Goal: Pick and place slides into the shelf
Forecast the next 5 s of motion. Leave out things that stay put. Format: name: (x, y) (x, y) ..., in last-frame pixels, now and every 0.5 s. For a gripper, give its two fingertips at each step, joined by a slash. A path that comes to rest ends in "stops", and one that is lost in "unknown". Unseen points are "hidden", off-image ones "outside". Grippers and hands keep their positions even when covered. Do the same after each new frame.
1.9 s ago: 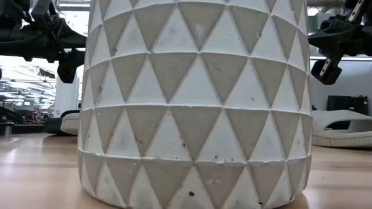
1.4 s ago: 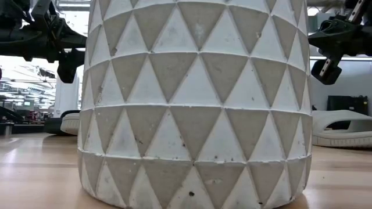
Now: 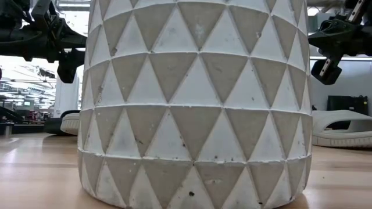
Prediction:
robot's left gripper: (100, 55)/(98, 46) (100, 55)/(98, 46) (100, 55)/(98, 45) (100, 55)/(98, 45) (100, 55)/(98, 45) (100, 55)/(97, 44) (99, 55)/(97, 44) (100, 55)/(97, 45) (101, 62)/(98, 53) (113, 64)/(107, 62) (130, 90)/(124, 95)
robot's right gripper: (295, 38)/(295, 38) (295, 38)/(295, 38) (295, 38)/(295, 39) outside outside (280, 34)/(281, 34) (315, 55)/(315, 55) (306, 58)/(306, 58) (307, 59)/(307, 59) (307, 60)/(307, 60) (315, 55)/(315, 55)

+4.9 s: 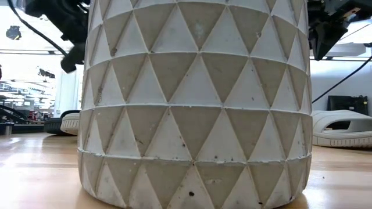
white slide sandal: (87, 123) (87, 123) (87, 123) (87, 123) (90, 123) (100, 122) (102, 120) hidden hidden hidden hidden
robot's left gripper: (133, 80)/(128, 84) (135, 93)/(129, 99) (135, 97)/(129, 103) (134, 100)/(127, 106) (138, 109)/(133, 118) (145, 107)/(141, 115) (143, 112)/(143, 113) (138, 92)/(138, 92) (135, 39)/(135, 39) (151, 0)/(151, 0) (152, 18)/(152, 18)
robot's right gripper: (310, 57)/(310, 57) (321, 49)/(321, 49) (325, 45)/(325, 45) (325, 45)/(325, 45) (325, 45)/(325, 45) (326, 44)/(326, 44) (329, 41)/(329, 41) (329, 41)/(328, 41) (329, 41)/(329, 41) (336, 29)/(336, 29) (338, 39)/(338, 39)

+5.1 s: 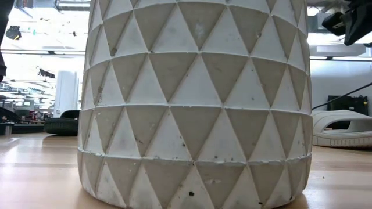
robot's left gripper: (155, 21)/(155, 21) (150, 34)/(150, 34) (153, 61)/(153, 61) (148, 70)/(148, 70) (145, 69)/(145, 69) (143, 70)/(143, 70) (143, 72)/(143, 72) (142, 74)/(142, 74) (141, 75)/(141, 75) (139, 73)/(137, 76) (139, 71)/(137, 74)

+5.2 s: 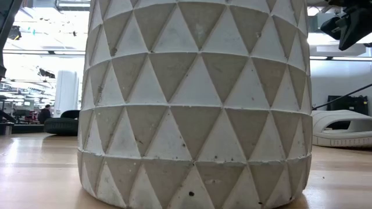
robot's left gripper: (139, 68)/(137, 71) (126, 54)/(123, 56) (134, 2)/outside outside outside outside outside outside outside outside outside
robot's right gripper: (333, 46)/(333, 46) (330, 46)/(330, 46) (311, 30)/(311, 30) (309, 9)/(309, 9) (310, 13)/(310, 13) (334, 46)/(334, 46) (323, 76)/(323, 76) (317, 95)/(317, 97) (300, 85)/(300, 87) (335, 65)/(329, 73) (347, 65)/(339, 73)

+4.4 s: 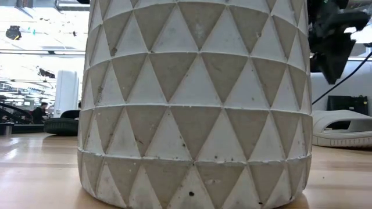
robot's right gripper: (329, 73)/(325, 79) (349, 60)/(341, 69) (329, 84)/(322, 90) (323, 100)/(318, 105) (325, 96)/(319, 102) (319, 99)/(313, 105) (319, 101)/(313, 106) (329, 95)/(324, 100) (314, 88)/(310, 93) (310, 92)/(307, 96) (300, 50)/(297, 55)

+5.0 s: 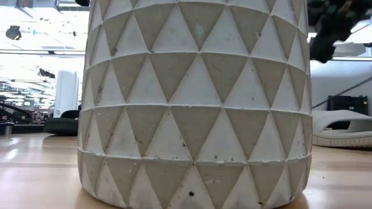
white slide sandal: (344, 129) (344, 129) (344, 129) (344, 129) (343, 129) (342, 128) (336, 123) (323, 108) (302, 52) hidden hidden
robot's right gripper: (300, 50)/(297, 55) (325, 79)/(324, 84) (330, 93)/(329, 98) (323, 85)/(321, 95) (324, 102)/(321, 109) (349, 101)/(341, 113) (341, 115)/(340, 116) (322, 81)/(322, 81) (276, 31)/(276, 31) outside outside

